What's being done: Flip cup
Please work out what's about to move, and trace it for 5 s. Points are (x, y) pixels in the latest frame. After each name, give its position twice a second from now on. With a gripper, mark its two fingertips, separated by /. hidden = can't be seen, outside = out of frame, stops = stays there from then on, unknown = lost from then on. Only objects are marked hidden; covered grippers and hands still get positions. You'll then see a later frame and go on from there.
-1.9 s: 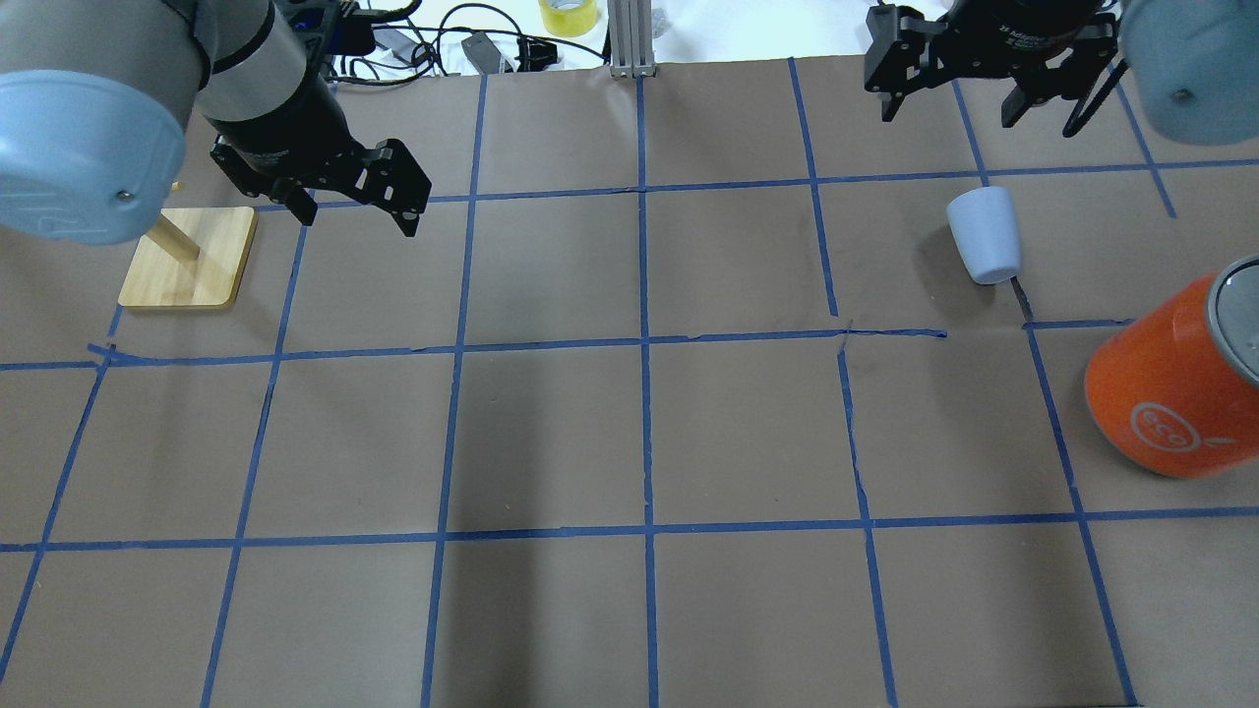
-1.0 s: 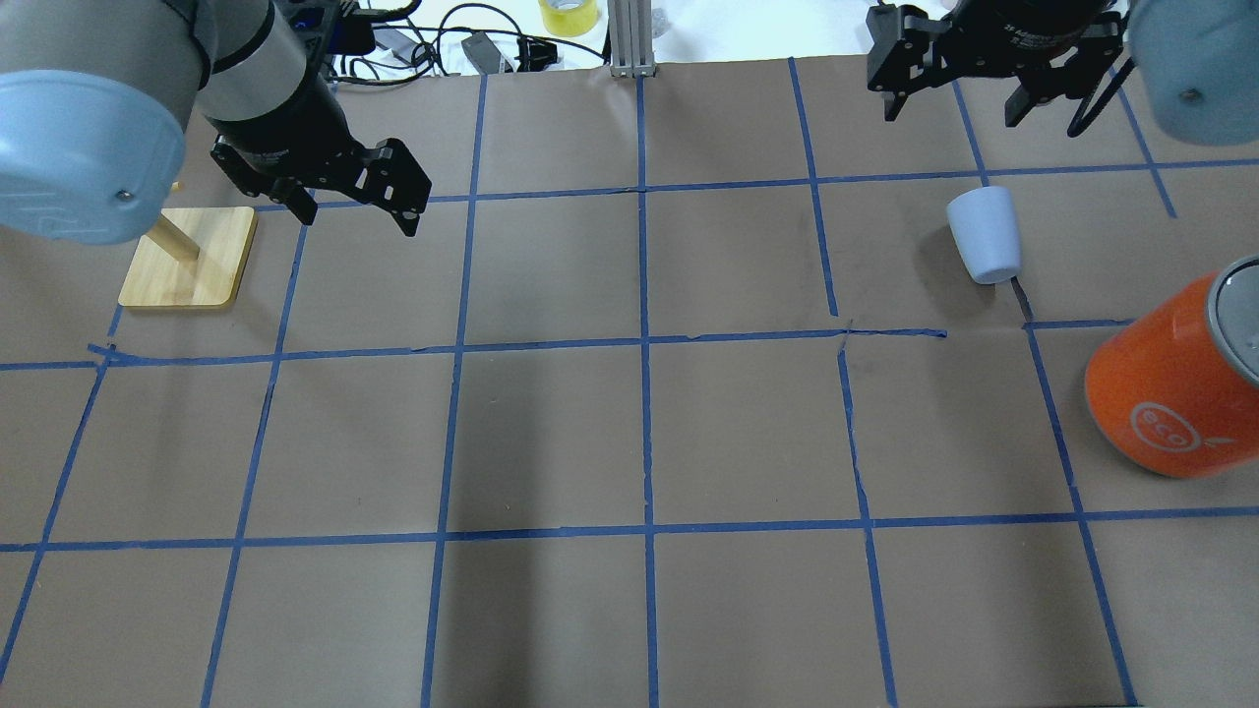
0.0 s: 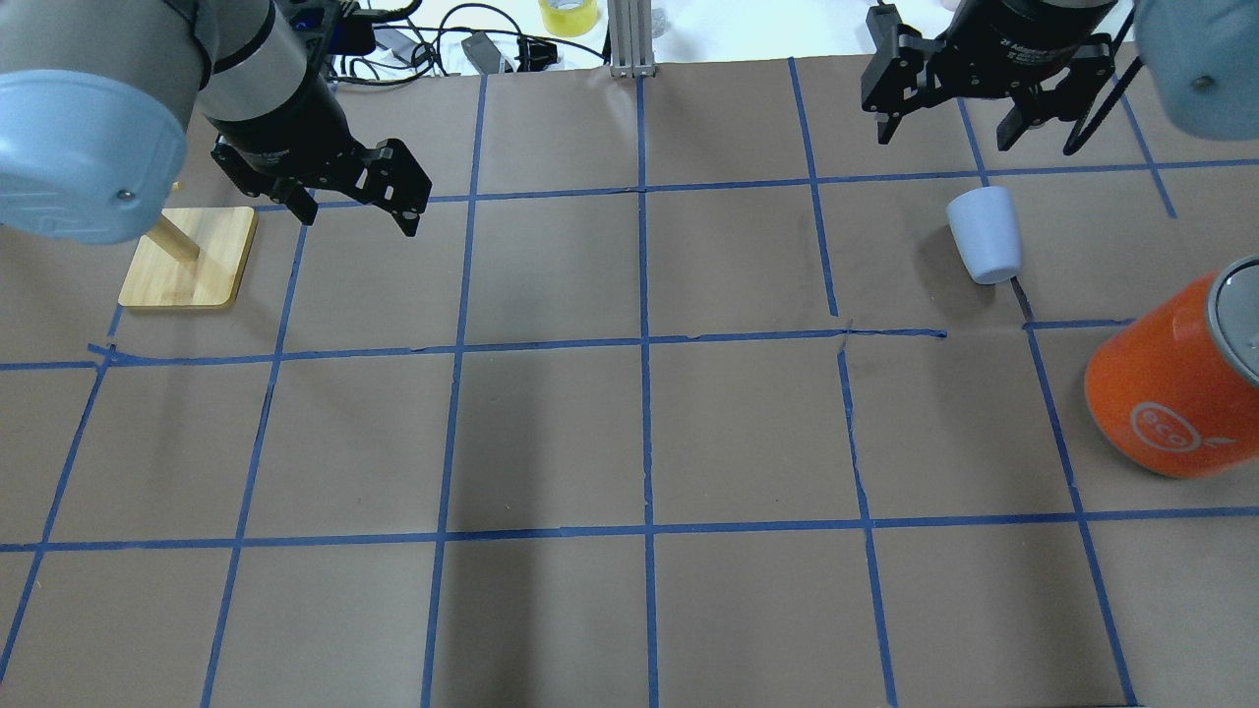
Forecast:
pale blue cup: (986, 234) (986, 234) (986, 234) (986, 234) (986, 234) (986, 234) (903, 236) (793, 237) (683, 239) (608, 273) (594, 289)
robot's left gripper: (318, 219)/(411, 228) (317, 218)/(410, 227) (317, 219)/(410, 228) (319, 222)/(411, 231) (319, 225)/(412, 234) (320, 226)/(412, 234) (315, 224)/(407, 233) (302, 221)/(394, 229) (285, 221)/(377, 227) stops
robot's right gripper: (888, 133)/(998, 139) (940, 122)/(1046, 132) (984, 146)/(1074, 150) (982, 189)/(1055, 187) (956, 216)/(1022, 214) (954, 221)/(1009, 218) (899, 196)/(950, 175) (763, 214)/(794, 171) (662, 253)/(667, 199) (596, 302)/(590, 248) (587, 317)/(580, 263)

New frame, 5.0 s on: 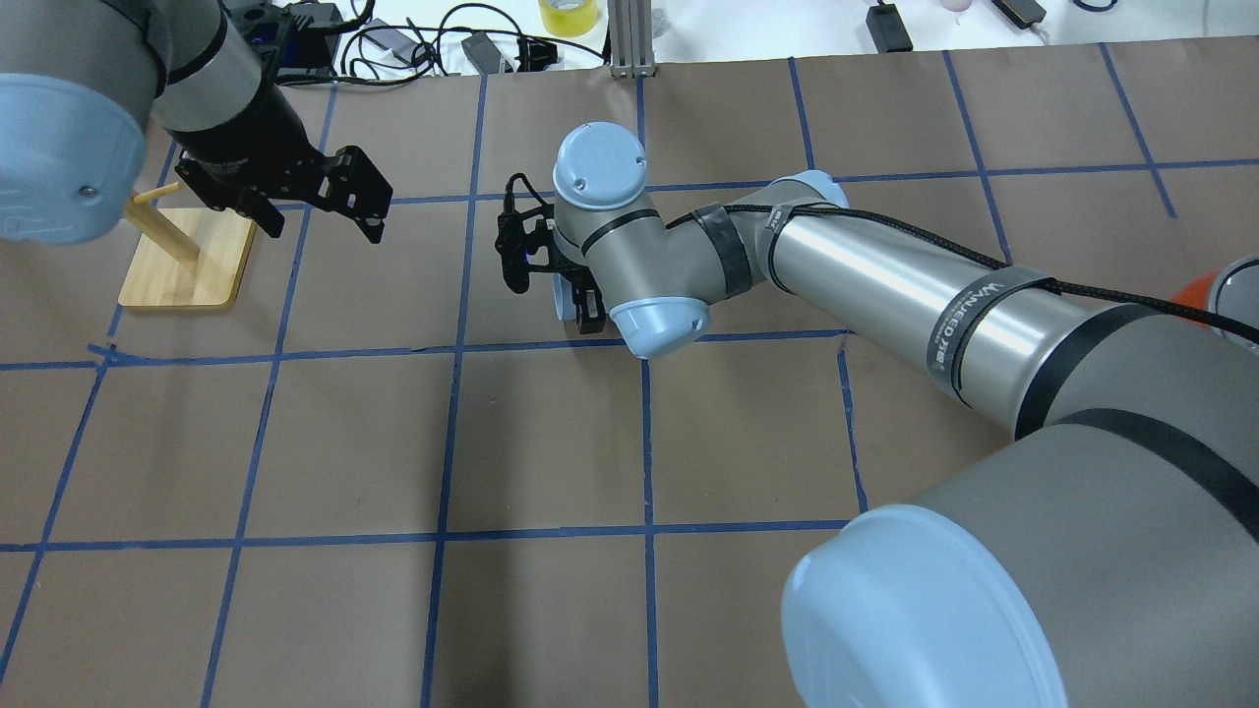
robot's left gripper: (285, 231)/(376, 235) (288, 232)/(378, 237) (315, 233)/(399, 232) (410, 259)/(472, 238) (492, 272)/(534, 241) (522, 277)/(556, 244) (538, 282)/(567, 251) (554, 287)/(580, 254) (572, 286)/(594, 253) (586, 271)/(597, 251) (590, 258)/(591, 256)
robot's right gripper: (587, 316)/(580, 262) (590, 315)/(582, 252) (625, 270)/(622, 199) (738, 232)/(759, 155) (813, 217)/(881, 158) (848, 193)/(951, 171) (855, 201)/(967, 194) stops

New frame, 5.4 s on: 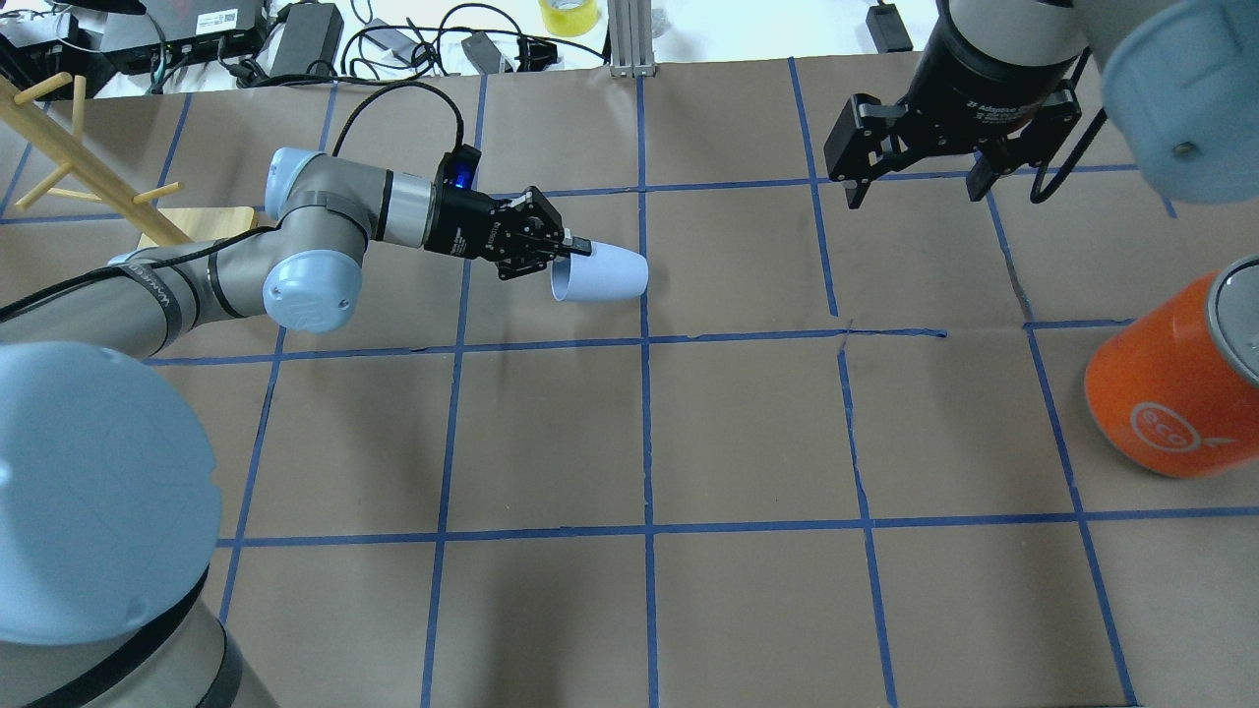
pale blue cup: (598, 273) (524, 238) (436, 219) (387, 212) (373, 219) (372, 228) stops
robot's left gripper: (583, 240)/(584, 238) (529, 216)/(531, 214) (450, 207)/(454, 207) (401, 208)/(404, 209) (394, 222)/(397, 223) (384, 233)/(387, 234) (369, 228)/(398, 241) (331, 214)/(397, 237) (305, 219)/(397, 219) (258, 212)/(364, 210) (259, 203)/(367, 198)

